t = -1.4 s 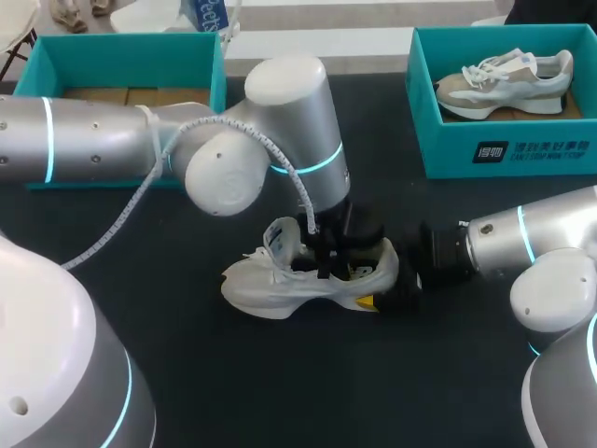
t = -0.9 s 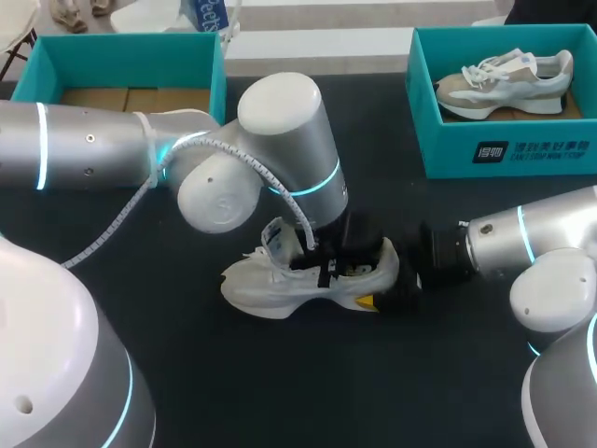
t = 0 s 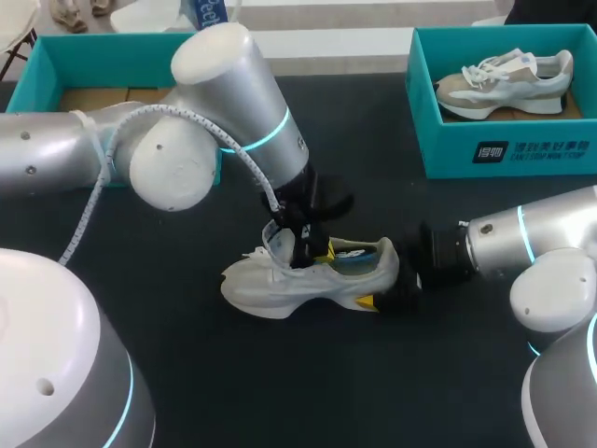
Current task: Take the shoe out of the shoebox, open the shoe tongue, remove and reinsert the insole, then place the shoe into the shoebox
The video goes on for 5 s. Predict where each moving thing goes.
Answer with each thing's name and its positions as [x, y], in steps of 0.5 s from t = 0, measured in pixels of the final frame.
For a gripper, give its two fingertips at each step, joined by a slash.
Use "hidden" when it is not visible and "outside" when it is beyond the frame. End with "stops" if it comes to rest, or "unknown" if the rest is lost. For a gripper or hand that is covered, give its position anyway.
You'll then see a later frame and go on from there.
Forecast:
blue and black insole: [315, 273] [321, 268] [326, 263] [329, 260] [329, 260] [329, 260] [329, 260] [330, 258] [337, 249] [344, 226] [349, 197]
robot's left gripper: [328, 262]/[328, 262] [330, 242]/[330, 243] [351, 243]/[351, 244] [362, 237]/[358, 256] [352, 242]/[352, 259] [355, 245]/[357, 264] [359, 245]/[362, 261] [364, 255]/[365, 258] [363, 247]/[364, 250] [371, 215]/[372, 218] [381, 176]/[381, 178]

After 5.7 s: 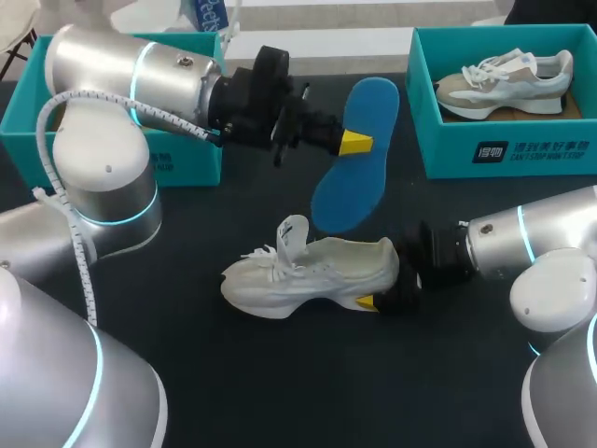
blue and black insole: [356, 158] [355, 155] [354, 138] [339, 142] [345, 148] [342, 144] [332, 142] [333, 146] [340, 155] stops
robot's left gripper: [372, 144]/[371, 146] [371, 144]/[370, 146] [367, 111]/[367, 112] [357, 94]/[356, 93] [356, 101]/[355, 99] [364, 92]/[364, 91] [345, 90]/[345, 89] [349, 91]/[349, 89] [358, 99]/[358, 98] stops

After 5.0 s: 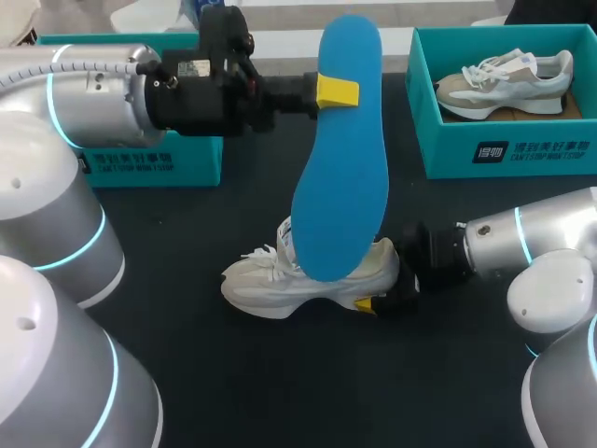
robot's right gripper: [356, 308]/[358, 268] [358, 303]/[362, 263] [366, 297]/[373, 257] [373, 286]/[384, 247] [375, 278]/[386, 238] [370, 282]/[380, 241] [363, 281]/[375, 241] [364, 280]/[375, 240] [356, 265]/[363, 225] [342, 272]/[345, 247] [342, 262]/[343, 261]

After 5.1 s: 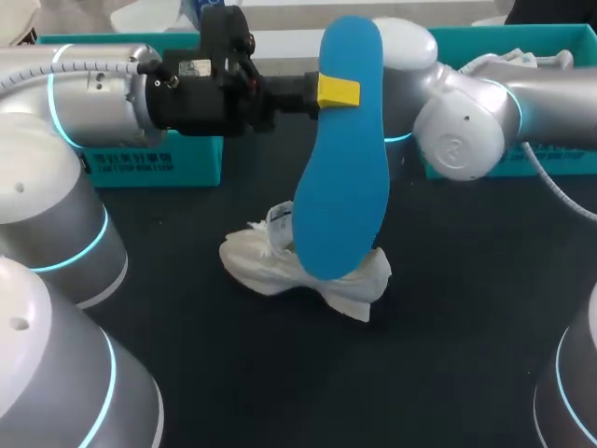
white sneaker: [307, 265] [316, 244] [317, 246] [318, 248] [318, 252] [317, 261] stops
robot's right gripper: [342, 260]/[342, 259] [353, 253]/[354, 252] [355, 246]/[356, 246] [344, 266]/[346, 266] [342, 282]/[344, 282] [319, 273]/[342, 275] [327, 237]/[365, 245] [346, 234]/[372, 247] [364, 207]/[370, 235] [384, 181]/[375, 216] [385, 176]/[377, 211]

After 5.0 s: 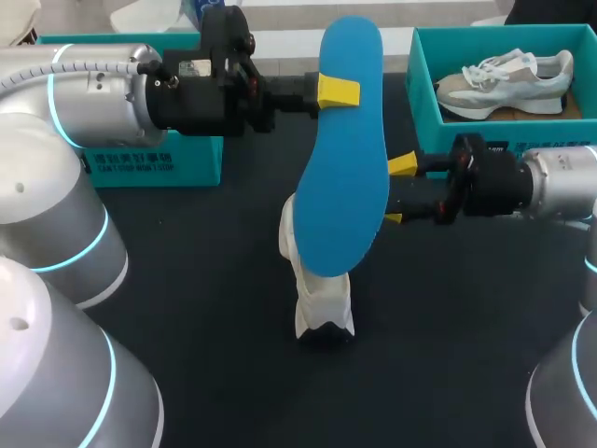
blue and black insole: [343, 151] [342, 154] [300, 159] [287, 147] [289, 165] [291, 182] [293, 196] [305, 201] [327, 200] [339, 195] [344, 197]
robot's left gripper: [359, 99]/[359, 98] [360, 105]/[359, 103] [311, 140]/[311, 141] [292, 144]/[291, 147] [290, 145]/[289, 148] [286, 192]/[286, 195] [293, 215]/[293, 218] [308, 226]/[308, 227] [336, 224]/[336, 226] [348, 225]/[347, 227] [338, 214]/[336, 232]
robot's right gripper: [385, 176]/[377, 211] [385, 175]/[377, 211] [385, 176]/[377, 211] [385, 175]/[377, 210] [385, 175]/[377, 211] [385, 175]/[377, 211] [384, 175]/[376, 210] [355, 167]/[350, 206] [336, 175]/[334, 194] [336, 185]/[335, 187] [342, 189]/[342, 190]

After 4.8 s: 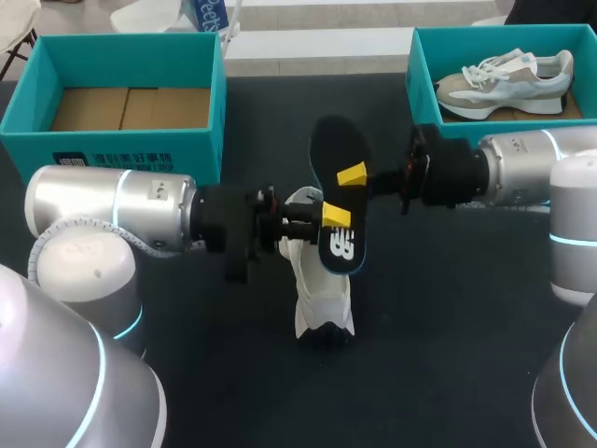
blue and black insole: [340, 192] [348, 205] [350, 214] [349, 216] [348, 216] [346, 218] [344, 220] [343, 222] [343, 222] [343, 223] [345, 227]
robot's left gripper: [349, 225]/[348, 232] [310, 196]/[305, 230] [292, 182]/[277, 219] [302, 169]/[270, 205] [307, 170]/[268, 203] [311, 162]/[267, 201] [322, 148]/[269, 179] [329, 153]/[271, 176] [328, 157]/[269, 175] [350, 160]/[290, 172] [362, 160]/[302, 173]
robot's right gripper: [337, 185]/[337, 187] [348, 197]/[348, 199] [348, 205]/[347, 207] [346, 208]/[346, 209] [345, 206]/[345, 208] [342, 207]/[342, 209] [341, 210]/[340, 212] [340, 212]/[340, 213] [341, 212]/[341, 214] [341, 213]/[340, 215] [343, 217]/[343, 219]

